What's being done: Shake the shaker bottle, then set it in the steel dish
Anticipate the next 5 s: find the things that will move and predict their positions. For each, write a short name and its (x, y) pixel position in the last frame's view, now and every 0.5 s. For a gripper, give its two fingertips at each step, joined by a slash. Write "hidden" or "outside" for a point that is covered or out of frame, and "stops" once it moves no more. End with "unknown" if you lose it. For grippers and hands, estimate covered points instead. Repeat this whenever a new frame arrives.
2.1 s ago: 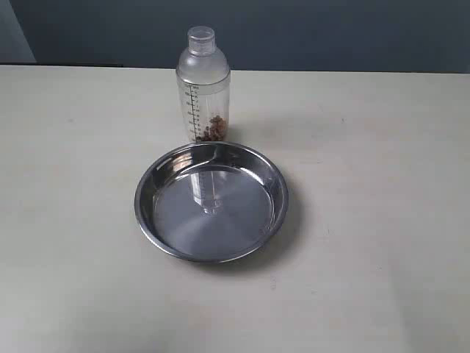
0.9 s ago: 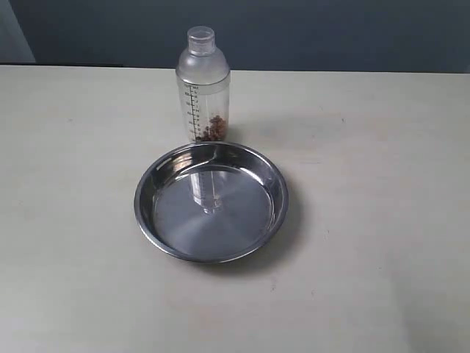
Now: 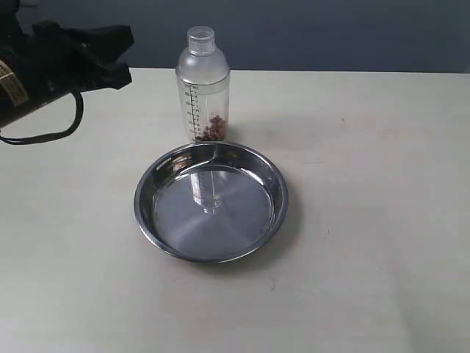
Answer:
clear shaker bottle: (203, 87) (203, 87) (203, 87) (203, 86) (203, 85) (205, 84) (204, 82) (199, 62) (192, 27) (191, 25) (202, 74)
robot's left gripper: (131, 22)/(132, 22) (125, 16)/(163, 28) (183, 18)/(219, 36) (198, 37)/(229, 58) (206, 69)/(234, 89) (209, 76)/(239, 96) (212, 78)/(237, 95) (206, 34)/(235, 48) (232, 37)/(265, 55) (206, 65)/(249, 86) (209, 54)/(260, 75)

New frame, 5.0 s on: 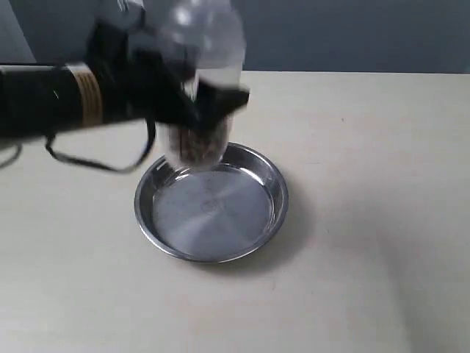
clear shaker bottle: (202, 74) (199, 92) (199, 100) (204, 80) (202, 95) (203, 69) (203, 62) (198, 111) (228, 104) (224, 34) (224, 89)
robot's left gripper: (209, 54)/(260, 75) (204, 84)/(252, 108) (206, 55)/(257, 75) (209, 77)/(259, 95) (200, 4)/(259, 15) (210, 112)/(258, 130) (209, 103)/(259, 121) (170, 107)/(220, 123) (189, 102)/(242, 111) (231, 70)/(286, 89) (216, 89)/(270, 105)

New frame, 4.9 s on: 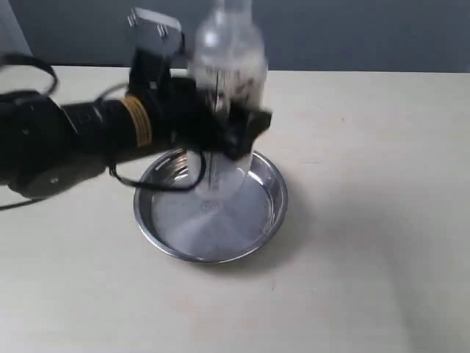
clear shaker bottle: (225, 96) (220, 65) (214, 34) (219, 79) (219, 33) (219, 58) (220, 102) (219, 77) (219, 35) (216, 50) (213, 65)
robot's left gripper: (225, 91)/(277, 106) (216, 48)/(273, 60) (211, 112)/(261, 129) (219, 58)/(275, 73) (211, 92)/(265, 110) (219, 9)/(285, 24) (224, 61)/(282, 76) (216, 111)/(269, 131) (221, 29)/(282, 44) (220, 59)/(276, 70) (213, 51)/(270, 64)

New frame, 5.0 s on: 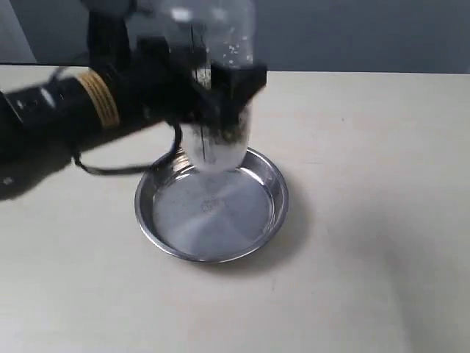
clear shaker bottle: (213, 65) (211, 89) (213, 98) (216, 102) (222, 48) (226, 81) (226, 78) (226, 76) (225, 74) (220, 64) (218, 65)
robot's left gripper: (213, 51)/(270, 64) (203, 47)/(261, 65) (217, 85)/(271, 99) (218, 82)/(270, 99) (223, 37)/(284, 57) (227, 79)/(282, 93) (215, 123)/(267, 142) (233, 33)/(296, 57) (225, 72)/(283, 86) (216, 95)/(271, 117) (214, 15)/(278, 32)

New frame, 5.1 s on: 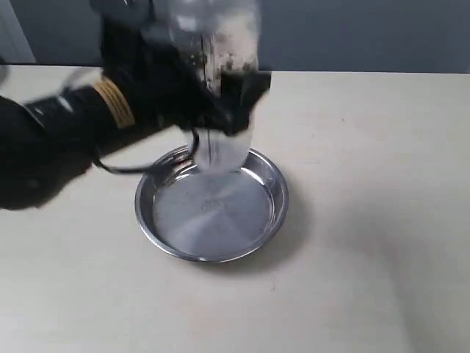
clear shaker bottle: (218, 66) (209, 116) (209, 81) (210, 71) (211, 134) (215, 97) (219, 75) (216, 113) (212, 61) (212, 77) (208, 76)
robot's left gripper: (214, 63)/(272, 79) (206, 99)/(261, 119) (202, 115)/(255, 134) (206, 122)/(259, 142) (209, 105)/(264, 127) (219, 43)/(281, 68) (213, 123)/(265, 142) (212, 53)/(271, 77) (216, 70)/(273, 91) (210, 101)/(264, 120) (213, 102)/(268, 120)

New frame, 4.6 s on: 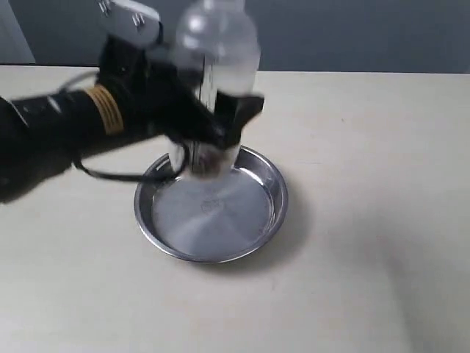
clear shaker bottle: (212, 79) (207, 76) (206, 85) (213, 115) (219, 131) (211, 139) (211, 147) (215, 149) stops
robot's left gripper: (211, 71)/(268, 92) (213, 98)/(267, 119) (204, 116)/(257, 137) (205, 44)/(266, 67) (216, 106)/(267, 132) (200, 128)/(248, 144) (198, 136)/(245, 149) (202, 139)/(255, 158) (203, 109)/(261, 132) (168, 13)/(234, 31) outside

